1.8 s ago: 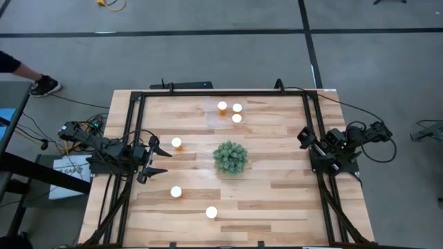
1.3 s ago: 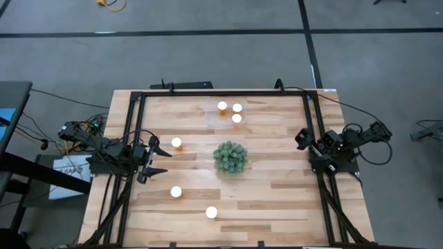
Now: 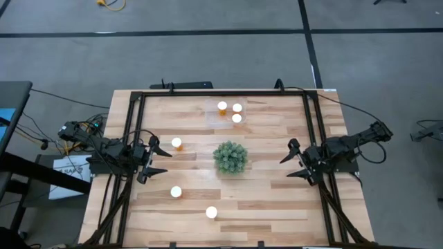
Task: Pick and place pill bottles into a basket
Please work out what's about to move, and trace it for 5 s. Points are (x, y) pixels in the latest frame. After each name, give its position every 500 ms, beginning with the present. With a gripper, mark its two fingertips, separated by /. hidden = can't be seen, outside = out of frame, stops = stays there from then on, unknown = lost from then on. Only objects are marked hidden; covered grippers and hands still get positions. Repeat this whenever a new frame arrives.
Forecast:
robot's left gripper: (171, 157)/(166, 170) (171, 157)/(166, 170) (171, 157)/(166, 170) (171, 159)/(165, 170) (171, 161)/(165, 169) (172, 151)/(168, 155) (169, 139)/(169, 143) (158, 122)/(162, 128) (165, 124)/(174, 132) (167, 134)/(175, 141) (170, 142)/(177, 150)

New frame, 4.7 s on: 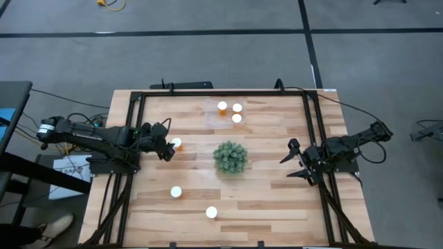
orange pill bottle with white cap: (177, 144) (177, 144) (178, 144) (180, 145) (182, 145) (187, 141) (202, 124) (210, 105) (207, 100) (208, 105) (209, 106)
robot's left gripper: (168, 136)/(176, 144) (169, 140)/(176, 149) (175, 142)/(181, 151) (181, 141)/(187, 150) (183, 141)/(187, 147) (186, 140)/(191, 146) (200, 117)/(205, 123) (209, 99)/(214, 105) (205, 95)/(210, 100) (207, 102)/(212, 108) (208, 100)/(213, 106)

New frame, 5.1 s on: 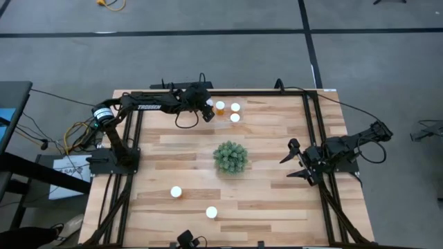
orange pill bottle with white cap: (176, 192) (176, 192) (176, 192) (176, 192) (176, 192) (176, 192) (176, 192) (179, 193) (180, 192) (191, 184) (206, 161)
robot's left gripper: (208, 100)/(213, 106) (209, 99)/(215, 106) (209, 95)/(213, 105) (171, 129)/(172, 140) (160, 159)/(156, 171) (165, 182)/(161, 194) (171, 188)/(167, 200) (181, 188)/(179, 201) (186, 189)/(185, 201) (193, 184)/(192, 192) (222, 147)/(224, 156)

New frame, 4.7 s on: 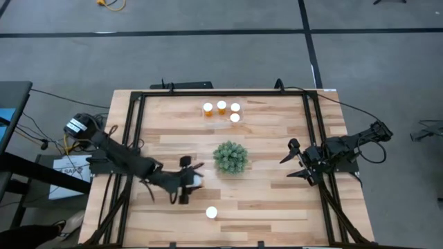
orange pill bottle with white cap: (196, 181) (212, 149) (228, 117) (227, 106) (225, 106) (227, 112) (227, 114) stops
robot's left gripper: (204, 177)/(204, 186) (226, 117)/(229, 126) (231, 107)/(235, 112) (227, 101)/(231, 106) (226, 105)/(230, 110) (227, 110)/(231, 116) (228, 110)/(232, 116) (227, 109)/(232, 116) (230, 103)/(236, 110) (228, 87)/(234, 95) (227, 118)/(228, 128)

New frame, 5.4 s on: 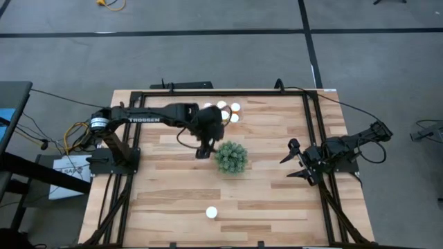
robot's left gripper: (219, 141)/(217, 151) (207, 161)/(203, 171) (203, 186)/(197, 197) (207, 199)/(204, 212) (209, 206)/(208, 218) (219, 200)/(221, 211) (220, 195)/(222, 204) (231, 182)/(233, 192) (217, 141)/(221, 150) (212, 116)/(217, 124) (210, 97)/(215, 103)

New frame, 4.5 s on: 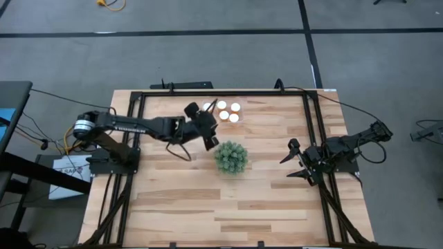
robot's left gripper: (212, 116)/(217, 124) (210, 97)/(215, 103) (213, 106)/(218, 111) (213, 112)/(218, 117) (212, 111)/(218, 117) (214, 110)/(221, 116) (205, 97)/(212, 105) (190, 115)/(195, 124) (179, 134)/(181, 144) (175, 138)/(174, 148) (169, 137)/(166, 147)

